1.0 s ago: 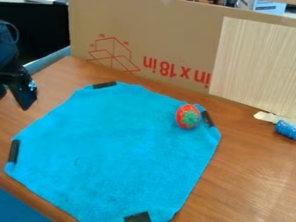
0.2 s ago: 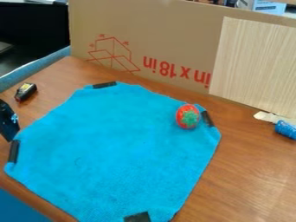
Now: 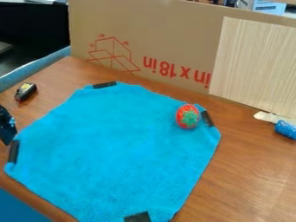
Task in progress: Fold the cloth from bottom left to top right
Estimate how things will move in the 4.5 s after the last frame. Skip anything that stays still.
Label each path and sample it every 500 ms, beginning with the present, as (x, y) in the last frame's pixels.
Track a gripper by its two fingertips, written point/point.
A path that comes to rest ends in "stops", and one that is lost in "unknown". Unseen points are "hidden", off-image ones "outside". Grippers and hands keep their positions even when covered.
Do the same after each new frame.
blue cloth: (116, 152) (116, 152) (116, 152) (112, 153) (115, 151) (132, 147) (147, 141) (160, 138) (168, 138) (168, 140)
black robot gripper: (7, 145)/(0, 133) (13, 158)/(0, 145) (14, 162)/(0, 153) (14, 155)/(8, 154) (29, 129)/(24, 127) (95, 111)/(89, 111) (162, 104)/(156, 105) (192, 100)/(185, 101) (215, 97)/(201, 99) (229, 95)/(199, 100)

